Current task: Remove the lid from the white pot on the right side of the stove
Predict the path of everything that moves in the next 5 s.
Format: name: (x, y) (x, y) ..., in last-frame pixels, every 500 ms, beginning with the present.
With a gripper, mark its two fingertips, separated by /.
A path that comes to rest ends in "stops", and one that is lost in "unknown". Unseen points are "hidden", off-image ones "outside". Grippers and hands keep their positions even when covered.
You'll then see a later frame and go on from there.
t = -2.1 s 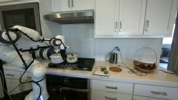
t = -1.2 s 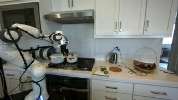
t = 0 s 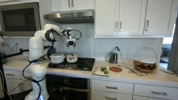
gripper: (74, 49)/(69, 49) (74, 50)/(70, 51) (74, 52)/(69, 52) (74, 53)/(69, 53) (74, 54)/(69, 53) (73, 55)/(69, 54) (73, 55)/(69, 55) (72, 56)/(71, 56) (71, 56)/(71, 56) (72, 56)/(72, 56) (73, 54)/(73, 54)

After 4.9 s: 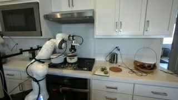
cream pot lid with black handle: (73, 53) (74, 53) (76, 52) (79, 52) (80, 52) (82, 53) (83, 55) (84, 57) (84, 58) (85, 60) (85, 61)
gripper: (73, 54)/(73, 54) (74, 53)/(74, 53) (77, 52)/(77, 52) (79, 53)/(79, 53) (80, 53)/(80, 53) (82, 53)/(82, 53) (83, 55)/(83, 55) (84, 58)/(84, 58) (84, 59)/(84, 59) (84, 61)/(84, 61) (85, 61)/(85, 61)

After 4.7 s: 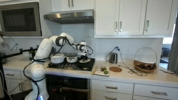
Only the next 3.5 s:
gripper: (85, 61)/(85, 61) (85, 61)/(85, 61) (86, 62)/(86, 62) (87, 62)/(87, 62) (88, 61)/(86, 61) (90, 59)/(86, 59) (84, 53)/(80, 53) (80, 48)/(76, 48)

